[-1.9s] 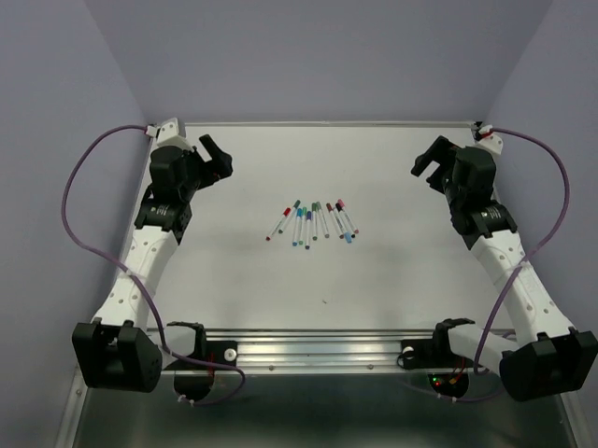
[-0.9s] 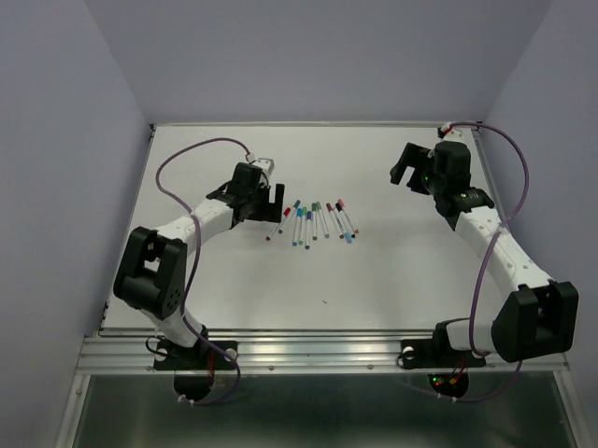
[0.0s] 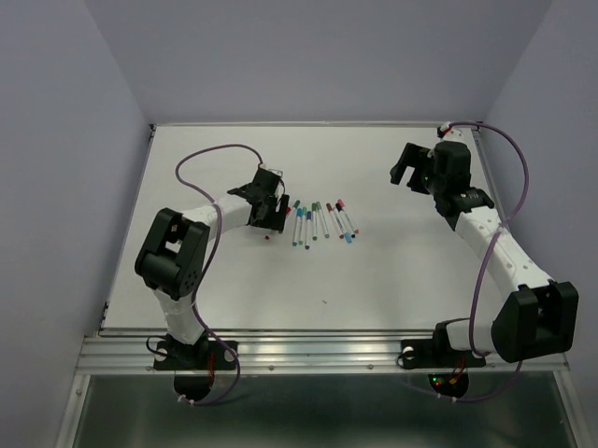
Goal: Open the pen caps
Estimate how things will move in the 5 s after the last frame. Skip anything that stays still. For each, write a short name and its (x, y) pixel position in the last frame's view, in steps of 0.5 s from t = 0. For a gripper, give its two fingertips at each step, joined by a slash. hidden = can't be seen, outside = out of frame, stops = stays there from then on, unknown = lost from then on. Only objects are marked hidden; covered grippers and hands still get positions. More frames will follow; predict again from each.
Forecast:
white pen body with red end: (277, 224) (277, 223) (279, 217) (279, 186) (302, 186) (309, 189) (309, 189) (308, 191) (305, 195) (348, 130) (339, 149)
red pen cap: (288, 211) (288, 211) (285, 203) (283, 169) (308, 167) (315, 170) (315, 169) (313, 170) (309, 173) (360, 113) (348, 131)
robot's left gripper: (252, 221)/(277, 226) (263, 224)/(280, 228) (275, 224)/(278, 225) (270, 199)/(273, 200) (303, 188)/(306, 189) (308, 190)/(310, 191) (309, 188)/(312, 189) (311, 187)/(313, 188) (303, 197)/(305, 198) (307, 227)/(307, 227) (299, 184)/(321, 194)
robot's right gripper: (393, 169)/(424, 177) (394, 169)/(424, 177) (395, 171)/(425, 179) (377, 170)/(404, 174) (326, 177)/(341, 174) (309, 164)/(317, 160) (307, 164)/(312, 162) (309, 163)/(310, 162) (307, 165)/(308, 165) (358, 103)/(360, 104) (344, 123)/(345, 123)

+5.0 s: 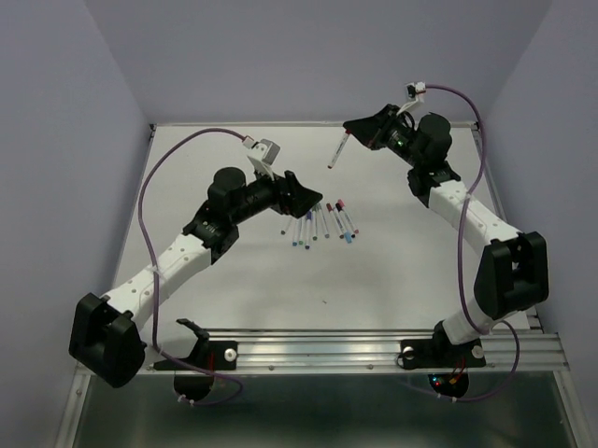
white pen body with red end: (339, 149) (327, 165) (320, 175) (315, 185) (308, 203) (286, 189) (272, 170) (268, 166) (268, 171) (268, 175) hidden
red pen cap: (349, 131) (334, 145) (326, 154) (322, 164) (375, 130) (387, 157) (374, 172) (366, 170) stops
robot's left gripper: (299, 184)/(321, 194) (312, 178)/(333, 188) (328, 181)/(328, 181) (320, 193)/(322, 193) (313, 218)/(315, 219) (281, 192)/(284, 192) (271, 170)/(275, 170) (268, 173)/(271, 173) (266, 177)/(272, 177) (256, 178)/(277, 178) (246, 169)/(275, 169)
robot's right gripper: (344, 123)/(345, 123) (329, 142)/(330, 143) (320, 149)/(321, 149) (319, 158)/(320, 159) (390, 109)/(392, 110) (394, 168)/(397, 169) (370, 169)/(373, 170) (366, 168)/(369, 169) (361, 168)/(373, 170) (356, 166)/(381, 169) (368, 145)/(398, 150)

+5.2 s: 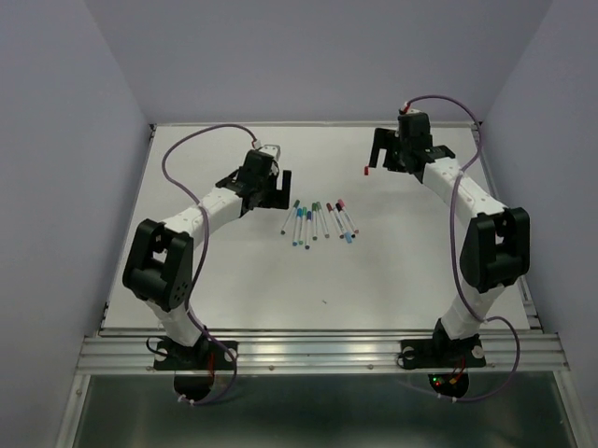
white pen body with dark green end: (290, 218) (290, 218) (290, 218) (287, 216) (291, 197) (309, 181) (314, 186) (313, 187) (307, 189) (300, 189) (256, 178)
dark green pen cap: (296, 203) hidden hidden hidden hidden (317, 161) (321, 166) (320, 167) (331, 154) (364, 122) (378, 166)
robot's left gripper: (256, 198)/(284, 201) (266, 211)/(292, 218) (272, 214)/(293, 220) (285, 216)/(287, 216) (284, 190)/(287, 190) (310, 186)/(312, 187) (315, 187)/(317, 188) (315, 186)/(317, 187) (307, 217)/(309, 218) (298, 190)/(300, 190) (253, 179)/(256, 178)
robot's right gripper: (372, 161)/(402, 165) (371, 177)/(400, 179) (372, 177)/(402, 180) (373, 178)/(403, 181) (348, 169)/(370, 169) (318, 164)/(326, 158) (310, 168)/(314, 164) (312, 162)/(313, 161) (336, 115)/(337, 115) (363, 115)/(366, 116) (379, 168)/(382, 169)

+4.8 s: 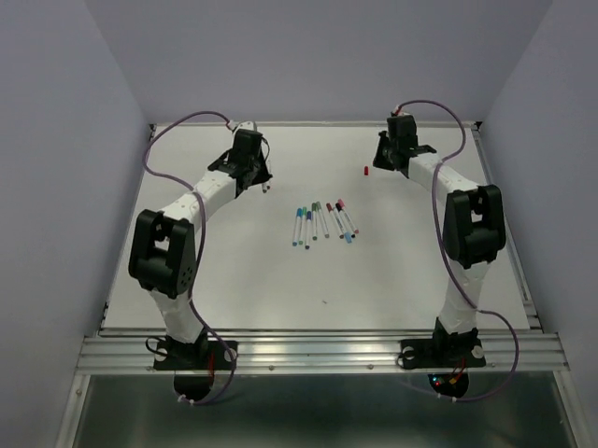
white pen body with dark green end: (261, 176) (248, 180) (246, 186) (246, 183) (246, 185) hidden (246, 185) stops
white pen body with blue end: (297, 229) (297, 229) (297, 229) (297, 229) (297, 229) (297, 229) (297, 229) (297, 229) (294, 227) (292, 216) (296, 194)
robot's left gripper: (263, 175)/(265, 175) (248, 181)/(250, 181) (244, 188)/(247, 187) (244, 184)/(247, 184) (239, 186)/(252, 183) (238, 192)/(266, 187) (268, 214)/(296, 215) (273, 223)/(301, 226) (274, 224)/(298, 227) (288, 222)/(291, 223) (297, 187)/(300, 187)
robot's right gripper: (376, 161)/(379, 161) (380, 170)/(383, 171) (375, 172)/(383, 173) (374, 171)/(385, 172) (380, 142)/(398, 145) (386, 152)/(417, 159) (385, 169)/(415, 176) (385, 169)/(415, 176) (386, 169)/(416, 176) (389, 168)/(419, 175) (352, 166)/(374, 168)

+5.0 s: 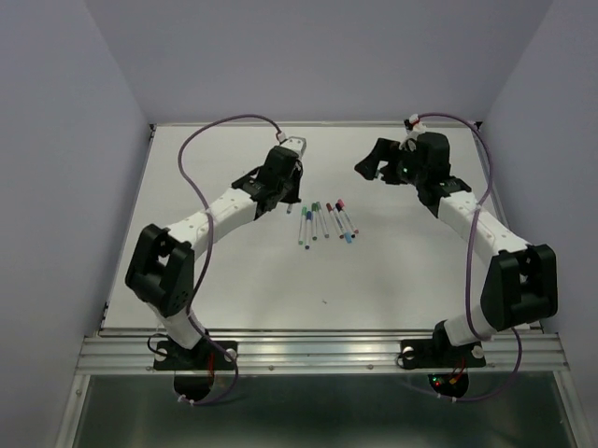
white pen body with blue end: (294, 194) (316, 186) (322, 185) (321, 187) (371, 141) (368, 152) (348, 164) (333, 173) (327, 181) (319, 211) (279, 189)
blue pen cap: hidden (329, 165) (330, 165) (331, 167) (385, 125) (379, 136) (358, 146) (342, 153) (335, 161) (374, 121) (384, 157)
robot's left gripper: (295, 191)/(297, 192) (321, 179)/(323, 180) (325, 179)/(327, 181) (323, 183)/(326, 184) (315, 228)/(315, 228) (312, 189)/(335, 195) (323, 181)/(345, 190) (337, 181)/(344, 184) (335, 188)/(337, 189) (325, 225)/(327, 226) (285, 196)/(289, 196)
robot's right gripper: (354, 167)/(377, 169) (331, 157)/(341, 155) (327, 161)/(329, 161) (329, 160)/(330, 160) (390, 112)/(392, 113) (376, 129)/(377, 130) (347, 143)/(348, 143) (337, 149)/(338, 149) (334, 153)/(335, 153) (371, 114)/(373, 115) (383, 154)/(385, 155)

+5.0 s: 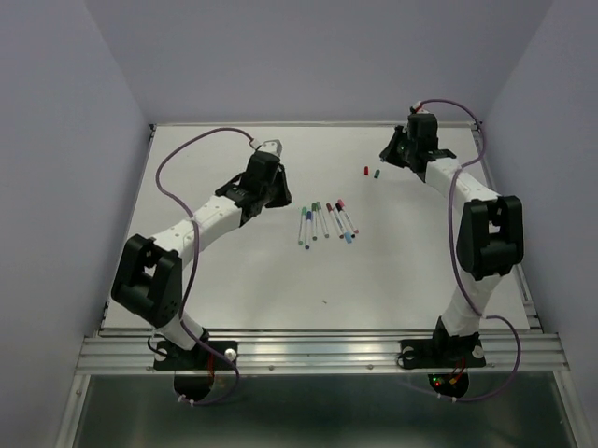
white pen body with blue end: (279, 189) (240, 189) (233, 189) (235, 183) (236, 186) stops
blue pen cap: (384, 157) (388, 185) (385, 180) stops
robot's left gripper: (285, 196)/(289, 196) (240, 198)/(243, 197) (232, 199)/(235, 198) (234, 194)/(237, 193) (237, 194)/(241, 193) (234, 194)/(245, 192) (229, 182)/(256, 174) (274, 209)/(301, 211) (278, 226)/(305, 231) (281, 226)/(305, 231) (295, 224)/(300, 225)
robot's right gripper: (383, 154)/(386, 155) (389, 183)/(391, 184) (384, 176)/(391, 179) (387, 164)/(399, 168) (401, 157)/(421, 165) (404, 160)/(426, 168) (403, 164)/(433, 175) (401, 169)/(431, 180) stops

